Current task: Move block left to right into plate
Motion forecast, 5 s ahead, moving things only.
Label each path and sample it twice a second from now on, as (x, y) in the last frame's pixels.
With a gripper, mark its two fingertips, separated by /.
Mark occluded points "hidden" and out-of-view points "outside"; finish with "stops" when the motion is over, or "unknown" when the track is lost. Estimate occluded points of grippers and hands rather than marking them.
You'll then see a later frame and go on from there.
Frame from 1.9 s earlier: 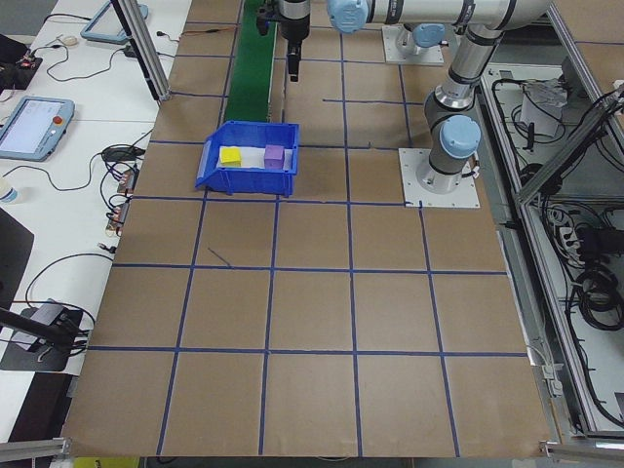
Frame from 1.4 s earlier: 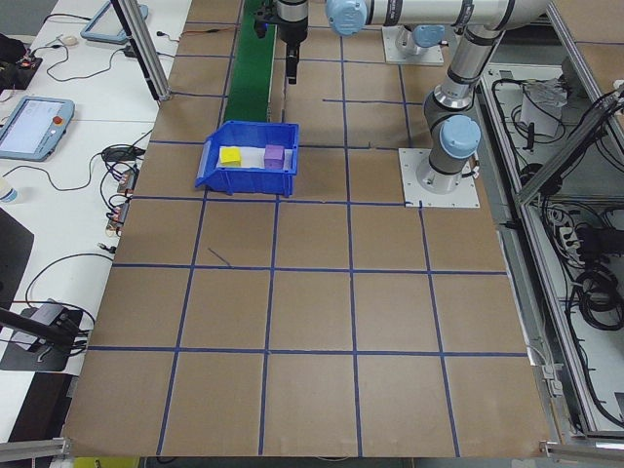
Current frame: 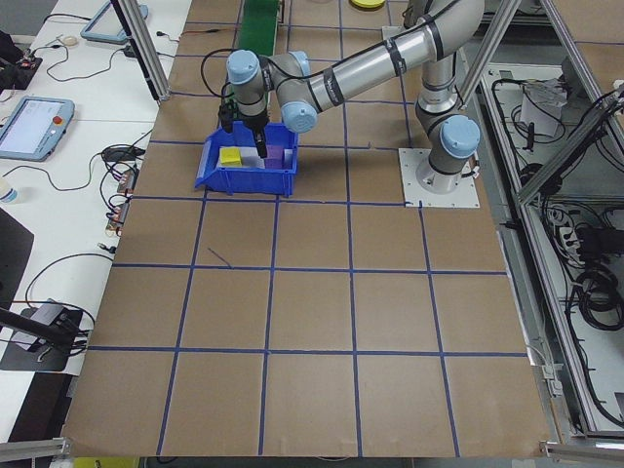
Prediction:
purple block: (274, 157) (274, 157) (274, 157) (274, 157) (266, 142) (258, 127) (254, 104) (256, 76) (253, 83) (249, 91) (248, 90)
robot's left gripper: (264, 154)/(260, 133) (267, 162)/(264, 141) (271, 161)/(270, 140) (275, 160)/(276, 143) (274, 156)/(275, 148) (261, 145)/(263, 137) (257, 92)/(260, 83) (257, 75)/(259, 66) (249, 91)/(255, 69) (246, 91)/(251, 70) (241, 117)/(243, 94)

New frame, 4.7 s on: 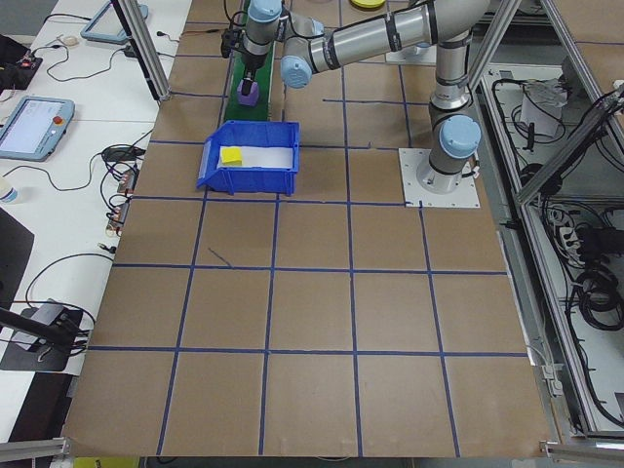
purple block: (248, 94) (248, 88) (249, 81) (250, 75) (251, 71) (252, 66) (253, 62) hidden hidden hidden hidden
yellow block: (231, 157) (231, 157) (231, 157) (231, 157) (230, 136) (230, 115) (230, 98) (236, 101) (241, 104) (244, 102) (245, 96)
robot's left gripper: (244, 96)/(248, 75) (239, 129)/(241, 107) (231, 150)/(231, 128) (226, 164)/(224, 146) (228, 162)/(227, 154) (222, 131)/(222, 123) (231, 92)/(231, 84) (240, 98)/(240, 88) (242, 112)/(241, 90) (252, 102)/(250, 81) (276, 82)/(274, 62)
robot's right gripper: outside outside outside (275, 5)/outside (270, 9)/outside (263, 17)/(268, 8) (258, 20)/(263, 12) (255, 21)/(261, 15) stops

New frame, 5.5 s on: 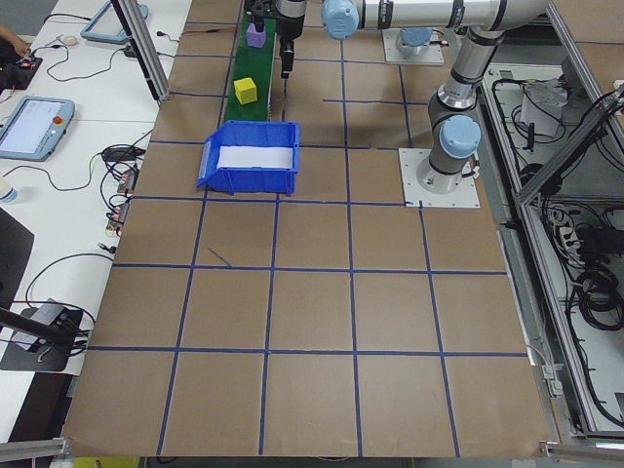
purple block: (255, 35) (257, 28) (258, 20) (258, 15) hidden hidden hidden hidden hidden hidden hidden
yellow block: (246, 91) (246, 84) (247, 77) (248, 71) (250, 65) (250, 59) (251, 54) (252, 51) (252, 45) (253, 39) (254, 30)
robot's right gripper: (251, 24)/(259, 21) (251, 28)/(259, 25) (257, 28)/(259, 27) (262, 5)/(264, 2) outside outside outside outside (268, 1)/outside (260, 26)/(261, 18) (257, 39)/(254, 33)

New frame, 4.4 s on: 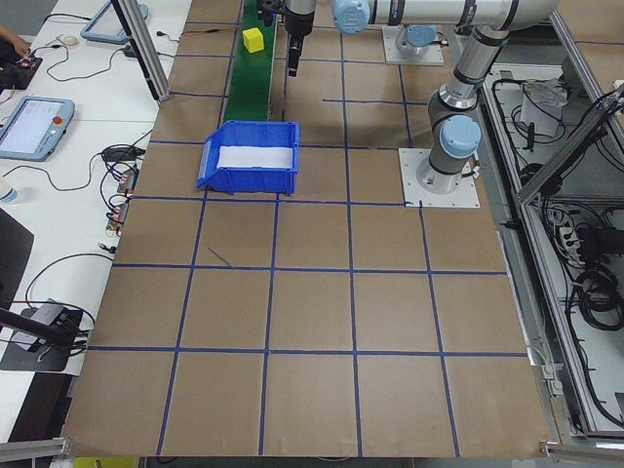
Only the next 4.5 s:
yellow block: (253, 40) (254, 31) (255, 22) hidden hidden hidden hidden hidden hidden hidden
robot's right gripper: (261, 22)/(263, 14) (258, 38)/(255, 30) (255, 34)/(253, 31) outside outside outside outside outside outside outside

